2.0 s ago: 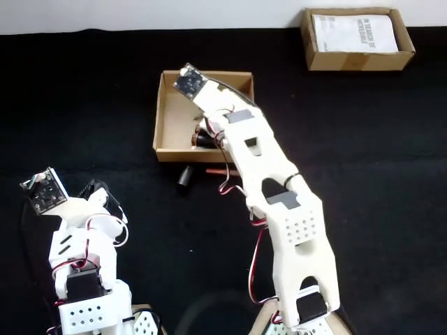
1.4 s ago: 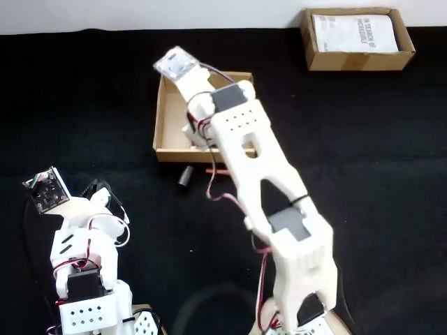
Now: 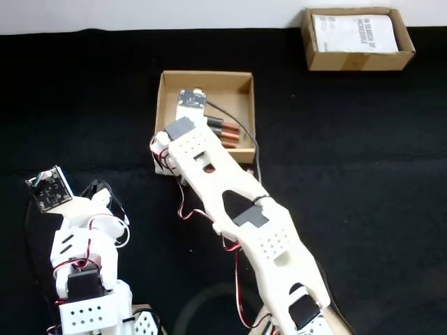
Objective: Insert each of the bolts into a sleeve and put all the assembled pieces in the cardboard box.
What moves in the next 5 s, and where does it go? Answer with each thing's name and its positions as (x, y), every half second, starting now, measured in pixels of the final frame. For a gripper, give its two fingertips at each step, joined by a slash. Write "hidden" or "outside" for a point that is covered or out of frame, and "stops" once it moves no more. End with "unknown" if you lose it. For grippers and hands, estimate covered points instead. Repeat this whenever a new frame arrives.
black sleeve: (185, 176) (189, 175) hidden hidden hidden (409, 253) hidden hidden hidden hidden (432, 209)
copper bolt: (230, 173) (230, 173) (230, 173) (230, 173) (230, 173) (230, 173) (230, 173) hidden hidden hidden (267, 149)
left gripper: (94, 181)/(99, 181) (94, 181)/(99, 181) (101, 184)/(106, 184) (110, 188)/(115, 188) (129, 202)/(134, 203) (142, 191)/(147, 193) (210, 180)/(220, 187) (219, 172)/(226, 183) (228, 164)/(231, 178) (237, 159)/(239, 169) (260, 140)/(266, 148)
right gripper: (179, 176)/(199, 177) (183, 175)/(197, 177) (251, 140)/(265, 143) (336, 97)/(351, 100) (407, 203)/(420, 211) (402, 244)/(413, 255) (437, 273)/(444, 286) outside outside outside (425, 198)/(438, 207)

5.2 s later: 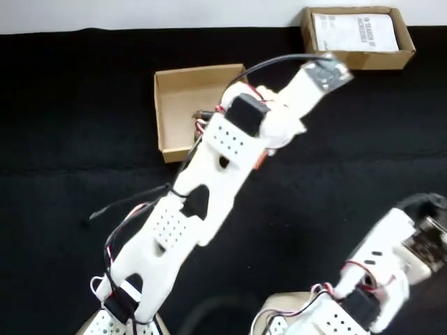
black sleeve: (432, 209) (343, 186) (306, 177) (304, 177) (303, 177) (300, 177) (284, 178) (274, 179) stops
copper bolt: (267, 149) (300, 121) (288, 102) (246, 88) (210, 119) (222, 131) (260, 126) (274, 136) (273, 147) (274, 159) (275, 170)
left gripper: (269, 133)/(277, 139) (301, 96)/(314, 101) (285, 70)/(303, 76) (236, 51)/(260, 61) (197, 81)/(224, 91) (211, 100)/(234, 107) (253, 100)/(271, 107) (267, 109)/(284, 118) (266, 120)/(282, 130) (267, 133)/(283, 142) (269, 147)/(284, 155)
right gripper: (425, 198)/(438, 207) (335, 179)/(351, 183) (297, 171)/(314, 173) (295, 171)/(312, 173) (294, 171)/(311, 173) (291, 171)/(308, 173) (274, 173)/(291, 173) (263, 174)/(281, 173) stops

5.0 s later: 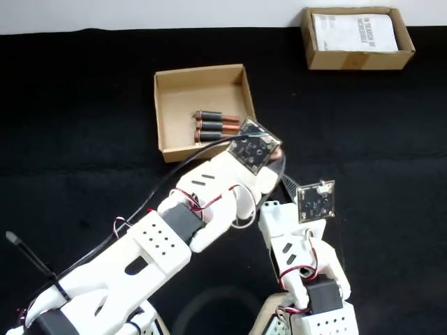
black sleeve: (274, 179) (280, 180) (267, 144) hidden hidden hidden (217, 97) (217, 99) (215, 104) stops
copper bolt: (275, 170) (280, 180) (268, 146) hidden hidden hidden (223, 99) (223, 101) (221, 106) stops
left gripper: (269, 147)/(284, 155) (243, 162)/(275, 185) (145, 156)/(160, 161) (86, 169)/(93, 169) (85, 183)/(90, 183) (94, 196)/(99, 196) (113, 202)/(118, 202) (117, 204)/(122, 205) (123, 210)/(128, 210) (124, 216)/(129, 217) (124, 228)/(129, 229)
right gripper: (263, 174)/(281, 173) (269, 175)/(287, 174) (258, 143)/(276, 140) (229, 119)/(238, 109) (220, 115)/(225, 103) (217, 115)/(220, 102) (226, 116)/(239, 106) (255, 160)/(272, 155) (261, 204)/(273, 201) (258, 214)/(264, 213) (273, 229)/(279, 228)

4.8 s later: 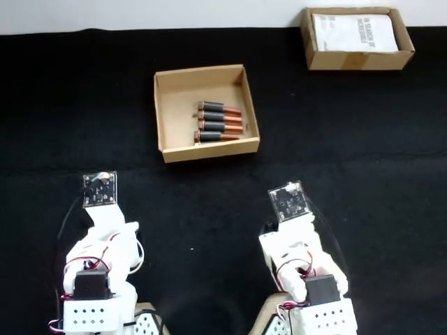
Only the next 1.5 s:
left gripper: (124, 225)/(129, 225) (124, 234)/(128, 235) (123, 241)/(128, 242) (123, 241)/(128, 242)
right gripper: (270, 225)/(275, 223) (279, 235)/(284, 234) (286, 244)/(291, 243) (286, 244)/(291, 243)

